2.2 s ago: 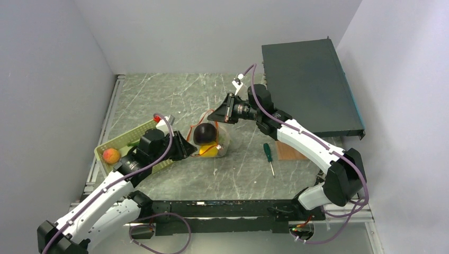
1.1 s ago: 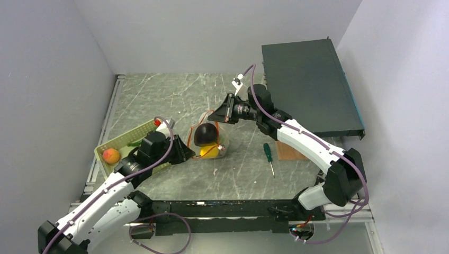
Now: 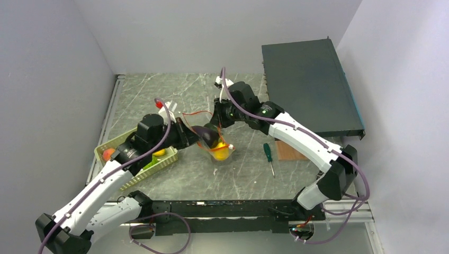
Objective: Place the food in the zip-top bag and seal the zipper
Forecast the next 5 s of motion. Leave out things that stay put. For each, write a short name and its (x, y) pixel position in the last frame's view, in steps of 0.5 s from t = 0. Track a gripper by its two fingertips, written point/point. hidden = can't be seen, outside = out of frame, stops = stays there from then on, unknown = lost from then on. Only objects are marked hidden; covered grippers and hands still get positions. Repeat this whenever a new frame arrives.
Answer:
clear zip-top bag of food with red zipper: (210, 135) (209, 142) (204, 145) (208, 147) (209, 146) (207, 149) (206, 147) (206, 146) (208, 144) (208, 145) (204, 139)
robot's left gripper: (202, 138)/(202, 138) (199, 144)/(199, 144) (199, 136)/(199, 136) (200, 142)/(200, 142) (199, 142)/(199, 142) (198, 141)/(198, 141) (197, 139)/(197, 139) (197, 139)/(197, 139) (198, 136)/(198, 136) (196, 141)/(196, 141) (196, 131)/(196, 131)
robot's right gripper: (211, 123)/(211, 123) (209, 129)/(209, 129) (202, 127)/(202, 127) (202, 135)/(202, 135) (198, 141)/(198, 141) (197, 142)/(198, 141) (200, 152)/(208, 141) (203, 160)/(211, 144) (205, 141)/(218, 129) (204, 130)/(216, 123) (206, 115)/(206, 115)

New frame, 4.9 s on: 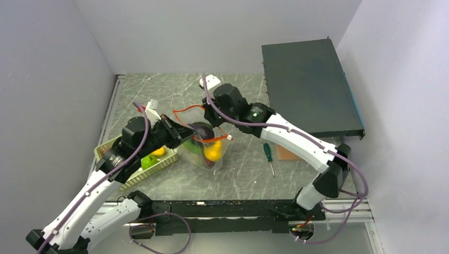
clear zip-top bag of food with red zipper: (203, 139) (206, 140) (204, 143) (201, 143) (201, 141) (202, 142) (209, 145) (214, 147) (216, 152) (217, 158) (218, 162)
robot's left gripper: (196, 131)/(196, 131) (198, 149)/(198, 149) (197, 141)/(197, 141) (195, 142)/(195, 142) (196, 139)/(196, 139) (196, 140)/(196, 140) (191, 134)/(197, 133) (202, 120)/(209, 138) (225, 129)/(222, 152) (228, 139)/(223, 159) (225, 145)/(224, 149)
robot's right gripper: (206, 116)/(206, 116) (208, 130)/(208, 130) (204, 126)/(204, 126) (202, 135)/(206, 131) (219, 149)/(229, 134) (222, 147)/(226, 141) (228, 141)/(228, 140) (227, 142)/(228, 142) (223, 147)/(224, 146) stops

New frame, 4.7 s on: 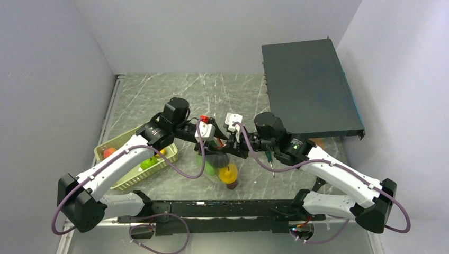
clear zip-top bag of food with red zipper: (218, 161) (218, 163) (218, 163) (218, 163) (218, 163) (218, 163) (218, 163) (219, 162) (228, 161) (234, 160) (235, 158)
robot's left gripper: (228, 140)/(225, 154) (224, 147)/(224, 147) (223, 145)/(223, 145) (222, 140)/(220, 153) (224, 136)/(223, 147) (223, 144)/(223, 144) (223, 145)/(223, 145) (223, 141)/(223, 141) (224, 138)/(224, 138) (224, 136)/(224, 136) (223, 134)/(223, 134)
robot's right gripper: (222, 149)/(222, 148) (225, 148)/(228, 140) (224, 157)/(230, 144) (224, 147)/(224, 147) (223, 148)/(223, 148) (223, 148)/(223, 148) (219, 149)/(220, 146) (221, 145)/(221, 145) (227, 140)/(227, 140) (231, 138)/(231, 138) (236, 135)/(236, 135)

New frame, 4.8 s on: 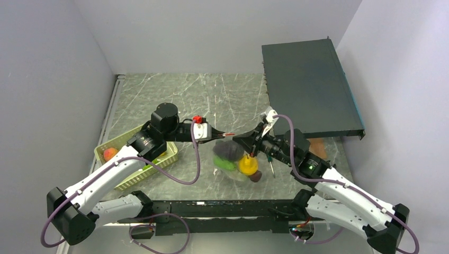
clear zip-top bag of food with red zipper: (236, 159) (233, 155) (228, 155) (226, 155) (224, 157) (223, 158) (222, 160) (222, 161) (223, 161) (230, 158) (238, 155)
robot's left gripper: (224, 135)/(224, 135) (218, 134)/(218, 134) (215, 138)/(215, 138) (216, 140)/(216, 140) (216, 140)/(216, 140) (217, 143)/(217, 143) (217, 144)/(217, 144) (217, 144)/(217, 144) (217, 143)/(217, 143) (215, 138)/(215, 138) (208, 131)/(208, 131)
robot's right gripper: (234, 136)/(234, 136) (240, 137)/(240, 137) (229, 150)/(234, 141) (221, 142)/(228, 130) (227, 140)/(236, 126) (219, 142)/(222, 133) (221, 146)/(222, 140) (221, 145)/(222, 144) (225, 142)/(225, 142) (240, 140)/(240, 140) (253, 141)/(253, 141)

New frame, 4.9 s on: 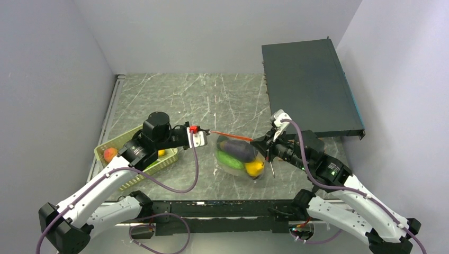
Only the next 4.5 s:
clear zip-top bag of food with red zipper: (238, 155) (239, 155) (244, 157) (243, 156) (228, 132) (231, 110) (210, 128) (210, 132) stops
robot's left gripper: (209, 132)/(209, 132) (205, 129)/(205, 129) (199, 120)/(202, 132) (186, 106)/(198, 128) (152, 88)/(175, 100) (130, 87)/(157, 93) (102, 98)/(132, 94) (101, 110)/(130, 104) (105, 124)/(131, 125) (99, 110)/(127, 114)
robot's right gripper: (252, 140)/(252, 140) (256, 142)/(256, 141) (255, 142)/(255, 142) (239, 139)/(239, 139) (223, 119)/(223, 119) (230, 85)/(231, 85) (193, 137)/(193, 137) (196, 154)/(208, 141) (222, 127)/(243, 114) (284, 100)/(310, 96)

